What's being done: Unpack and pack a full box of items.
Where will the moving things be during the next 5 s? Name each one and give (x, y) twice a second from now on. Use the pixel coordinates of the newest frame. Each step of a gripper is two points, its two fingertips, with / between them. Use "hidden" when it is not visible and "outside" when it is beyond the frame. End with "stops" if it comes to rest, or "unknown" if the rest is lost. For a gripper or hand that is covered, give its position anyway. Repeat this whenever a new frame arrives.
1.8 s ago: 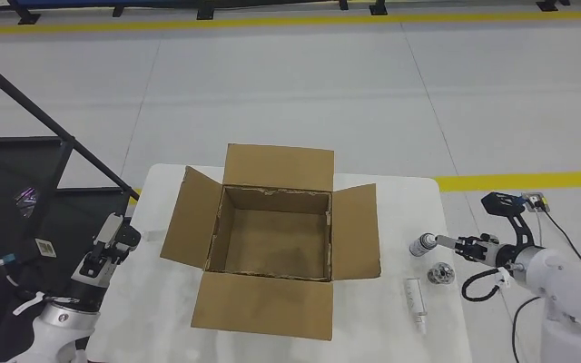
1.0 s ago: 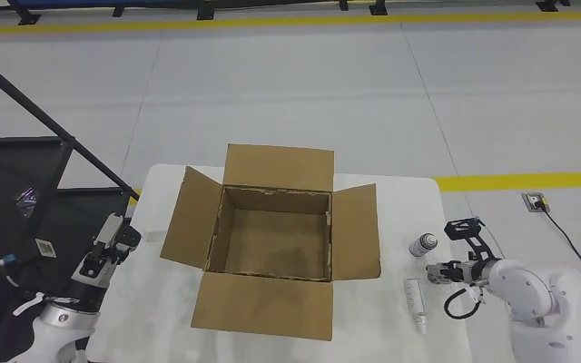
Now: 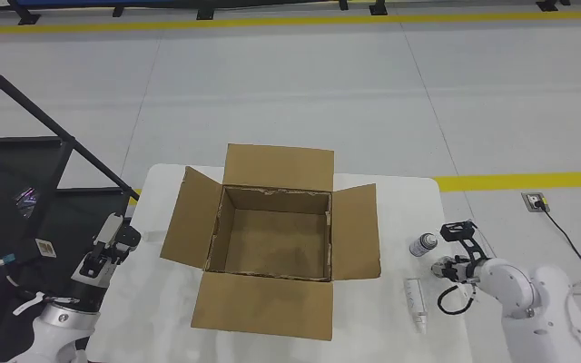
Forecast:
small shiny jar: (444, 268) (431, 226) hidden hidden hidden hidden hidden hidden (281, 227) stops
robot's left gripper: (129, 229)/(116, 215) (129, 229)/(116, 215) (122, 233)/(107, 220) (112, 245)/(90, 235) (116, 247)/(97, 237) (119, 247)/(102, 237) (121, 246)/(107, 236) (128, 241)/(116, 231) (140, 237)/(132, 226) stops
robot's right gripper: (436, 269)/(455, 266) (423, 228)/(448, 219) (300, 236)/(317, 218) (266, 250)/(279, 234) (264, 255)/(289, 230) (243, 252)/(277, 214) (281, 283)/(327, 230) (398, 271)/(462, 252) (403, 291)/(455, 281) (409, 296)/(434, 289) (402, 298)/(425, 291)

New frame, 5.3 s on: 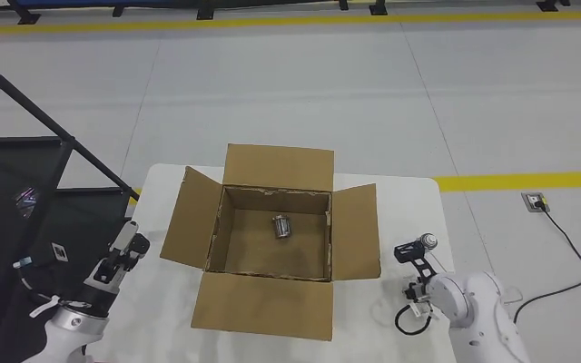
white spray bottle: (416, 300) (416, 260) hidden hidden hidden hidden (311, 247) stops
aerosol can: (423, 244) (423, 244) (423, 244) (423, 244) (423, 244) (423, 244) (423, 244) (423, 242) (417, 235) (372, 220) (292, 255)
robot's left gripper: (138, 236)/(132, 223) (141, 236)/(135, 223) (127, 244)/(114, 232) (124, 245)/(111, 234) (126, 245)/(115, 234) (128, 245)/(118, 234) (134, 243)/(128, 232) (147, 240)/(149, 229) (146, 241)/(148, 229) (149, 241)/(148, 228) (128, 244)/(122, 229)
robot's right gripper: (407, 292)/(418, 289) (403, 248)/(417, 243) (296, 225)/(307, 216) (279, 240)/(289, 234) (273, 243)/(305, 225) (298, 231)/(342, 206) (395, 222)/(456, 213) (410, 240)/(456, 240) (419, 229)/(432, 229) (368, 213)/(384, 205) (272, 252)/(283, 239)

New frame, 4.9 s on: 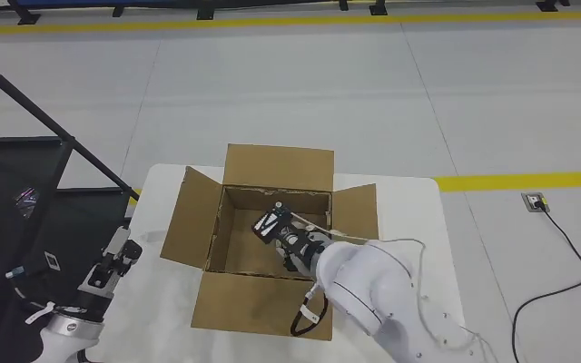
aerosol can: (292, 255) hidden hidden hidden (275, 250) (275, 250) (275, 250) (275, 250) (275, 250) (275, 250) hidden
robot's left gripper: (130, 243)/(124, 228) (127, 246)/(120, 230) (128, 245)/(121, 230) (139, 240)/(140, 226) (162, 230)/(172, 219) (200, 232)/(220, 225) (217, 237)/(242, 229) (213, 236)/(236, 223) (177, 246)/(193, 233) (187, 308)/(203, 307) (199, 300)/(196, 300)
robot's right gripper: (282, 246)/(294, 234) (271, 253)/(280, 243) (259, 256)/(283, 233) (260, 264)/(303, 219) (290, 271)/(337, 219) (370, 206)/(396, 211) (356, 216)/(374, 226) (301, 250)/(319, 239) (271, 252)/(302, 241) (274, 235)/(304, 226) (294, 194)/(320, 202)

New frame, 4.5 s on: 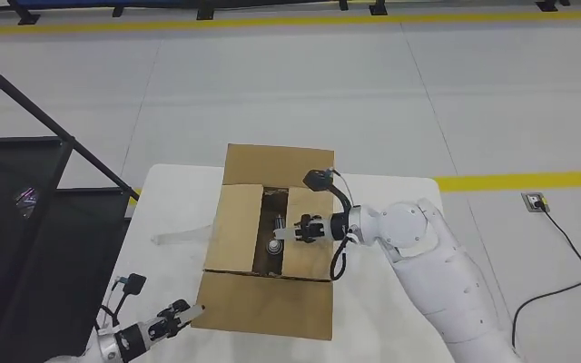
cardboard box: (271, 240) (271, 234) (271, 227) (271, 225) (271, 234) stops
clear tape strip: (182, 236) (182, 236) (182, 236) (182, 236) (182, 236) (182, 236) (182, 236) (182, 236) (182, 237) (176, 235) (164, 227)
robot's left gripper: (187, 308)/(203, 307) (199, 300)/(196, 300) (203, 265)/(193, 252) (205, 251)/(206, 233) (211, 238)/(221, 220) (217, 231)/(232, 212) (207, 231)/(221, 212) (183, 228)/(189, 204) (153, 242)/(150, 212) (183, 263)/(184, 229) (203, 242)/(191, 207)
robot's right gripper: (274, 235)/(304, 226) (294, 194)/(320, 202) (323, 154)/(345, 176) (321, 150)/(327, 174) (340, 167)/(333, 188) (324, 201)/(325, 221) (319, 195)/(322, 210) (312, 212)/(320, 230) (312, 213)/(320, 231) (307, 213)/(316, 229) (304, 215)/(316, 230)

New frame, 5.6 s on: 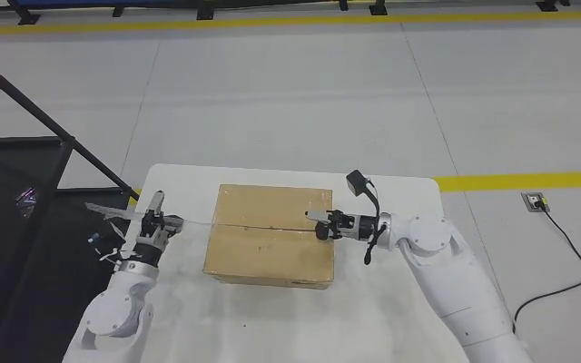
clear tape strip: (149, 217) (169, 200) (194, 188) (228, 192) (251, 213) (262, 226) (268, 227) stops
robot's left gripper: (175, 219)/(159, 191) (181, 207)/(177, 182) (200, 204)/(207, 184) (221, 203)/(238, 186) (232, 204)/(252, 188) (211, 195)/(216, 177) (176, 222)/(177, 202) (177, 223)/(178, 203) (176, 227)/(177, 207) (177, 230)/(177, 210) (175, 232)/(175, 212)
robot's right gripper: (307, 213)/(319, 229) (314, 210)/(323, 228) (317, 208)/(325, 226) (331, 205)/(333, 221) (343, 208)/(341, 223) (330, 198)/(334, 207) (308, 243)/(330, 233) (300, 224)/(318, 230) (294, 195)/(314, 204) (300, 198)/(328, 194) (315, 229)/(335, 215)

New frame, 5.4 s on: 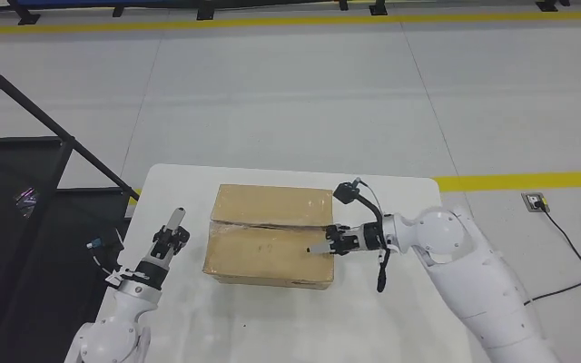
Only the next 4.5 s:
cardboard box: (271, 236) (271, 236) (271, 236) (271, 236) (272, 236) (274, 236) (276, 236) (279, 236) (283, 236) (286, 236)
clear tape strip: (271, 228) (271, 228) (271, 228) (271, 228) (273, 227) (275, 227) (277, 227) (280, 227) (283, 227) (286, 227)
robot's left gripper: (179, 229)/(181, 209) (177, 231)/(178, 210) (180, 233)/(181, 212) (197, 222)/(203, 199) (206, 217)/(212, 194) (209, 217)/(216, 194) (210, 218)/(217, 194) (216, 220)/(223, 199) (193, 223)/(192, 201) (191, 229)/(192, 208)
robot's right gripper: (309, 251)/(329, 236) (297, 241)/(314, 231) (283, 216)/(301, 213) (286, 198)/(312, 196) (287, 204)/(315, 198) (285, 211)/(311, 199) (294, 208)/(312, 198) (301, 212)/(322, 200) (321, 211)/(344, 202) (312, 252)/(339, 206)

